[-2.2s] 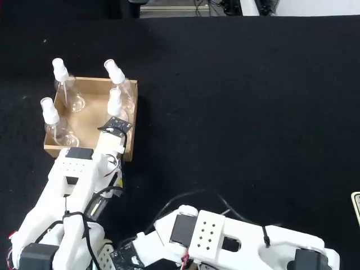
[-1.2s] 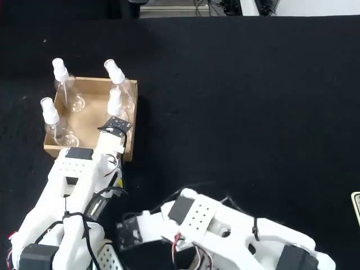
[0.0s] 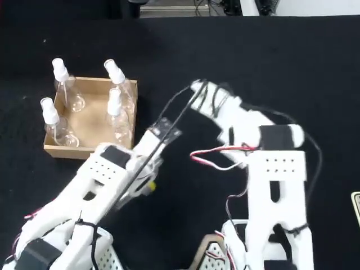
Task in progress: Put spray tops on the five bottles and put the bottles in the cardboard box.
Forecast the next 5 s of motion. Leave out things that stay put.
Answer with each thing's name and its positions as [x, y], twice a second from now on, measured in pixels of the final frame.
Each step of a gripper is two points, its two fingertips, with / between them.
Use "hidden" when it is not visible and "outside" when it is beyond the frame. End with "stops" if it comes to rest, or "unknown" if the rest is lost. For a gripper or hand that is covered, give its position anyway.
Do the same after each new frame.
clear plastic bottle: [135, 186] [164, 164] [162, 153] [165, 140] [184, 125] [182, 125] [181, 124] [185, 127] stops
white spray top: hidden hidden hidden hidden [277, 76] [249, 55] [220, 34] [208, 41] [200, 48] [199, 52] [197, 54]
left gripper: [134, 173]/[153, 188] [166, 150]/[182, 167] [161, 139]/[181, 153] [162, 127]/[185, 141] [180, 114]/[205, 131] [178, 112]/[204, 127] [177, 110]/[204, 122] [181, 112]/[209, 126] stops
right gripper: [222, 125]/[229, 119] [280, 102]/[291, 103] [274, 99]/[285, 100] [270, 93]/[283, 94] [264, 72]/[287, 76] [235, 49]/[259, 52] [205, 27]/[232, 28] [194, 35]/[218, 35] [186, 43]/[210, 41] [185, 47]/[208, 45] [184, 48]/[207, 47]

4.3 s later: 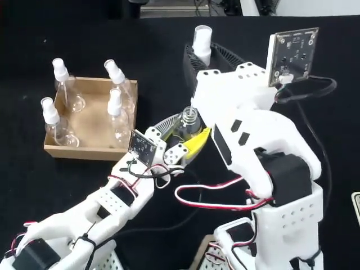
clear plastic bottle: [186, 128] [186, 128] [186, 128] [186, 128] [186, 129] [181, 127] [171, 125] [133, 113] [84, 97] hidden hidden
white spray top: [201, 49] [195, 56] [201, 51] [204, 58] [201, 80] [189, 92] [171, 97] [124, 87] [70, 68] hidden hidden
left gripper: [182, 114]/[211, 128] [182, 114]/[210, 128] [182, 114]/[210, 128] [183, 114]/[210, 129] [184, 114]/[210, 130] [176, 110]/[205, 125] [164, 105]/[197, 116] [123, 94]/[162, 97] [72, 83]/[117, 76] outside outside
right gripper: [188, 44]/[211, 43] [182, 50]/[204, 49] [187, 45]/[211, 44] [190, 52]/[215, 50] [188, 75]/[211, 73] [204, 91]/[224, 92] [231, 104]/[248, 108] [238, 118]/[252, 121] [217, 132]/[230, 129] [206, 141]/[218, 138] [206, 141]/[218, 138]

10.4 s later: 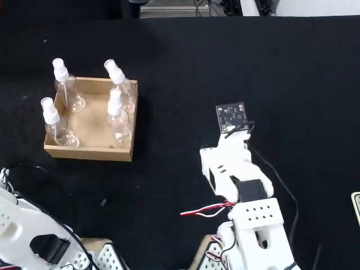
clear plastic bottle: hidden hidden hidden hidden hidden [25, 138] [62, 126] [77, 119] [77, 118] [79, 117] [82, 115]
white spray top: hidden hidden hidden hidden hidden hidden [51, 105] [69, 101] [69, 103] [71, 101] [75, 97]
left gripper: outside outside outside outside outside [13, 131]/[37, 115] [43, 111]/[81, 102] [59, 103]/[96, 94] [58, 101]/[95, 92] [60, 98]/[96, 91] [65, 96]/[99, 90]

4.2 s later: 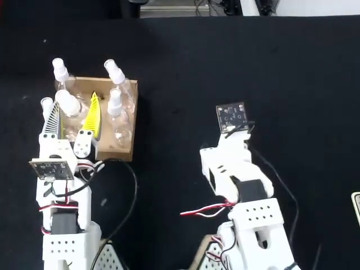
clear plastic bottle: [78, 118] [80, 116] [83, 114] [85, 112] [85, 114] [86, 113] [88, 111] [90, 109] [91, 109] stops
white spray top: [69, 104] [72, 99] [76, 95] [80, 90] [79, 93] [81, 93] [83, 90] [85, 88] [86, 89] stops
left gripper: [57, 100]/[94, 92] [62, 97]/[97, 90] [68, 94]/[100, 89] [73, 92]/[103, 88] [72, 93]/[103, 89] [73, 92]/[103, 88] [75, 90]/[105, 87] [77, 88]/[106, 85] [78, 88]/[107, 86] stops

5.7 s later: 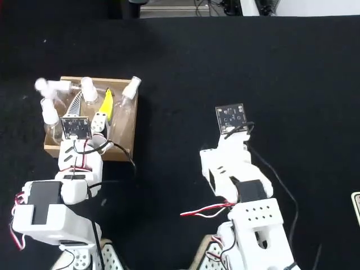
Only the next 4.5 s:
clear plastic bottle: [93, 112] [94, 113] [96, 113] [96, 117] [97, 125] [97, 126] [96, 128] [96, 129] stops
white spray top: [89, 91] [90, 91] [91, 92] [92, 93] [89, 103] [88, 107] [88, 108] [88, 108] [88, 108] [86, 114]
clear bottle with white spray top: [60, 100] [55, 109] [54, 109] [54, 109] [55, 109] [55, 109] [55, 109] [55, 109] [55, 109] [63, 110]
left gripper: [82, 91]/[109, 88] [82, 91]/[110, 89] [83, 91]/[113, 90] [81, 87]/[119, 87] [73, 76]/[113, 73] [48, 66]/[90, 55] [24, 73]/[56, 61] [0, 93]/[15, 83] [0, 118]/[4, 116] [31, 121]/[44, 116]

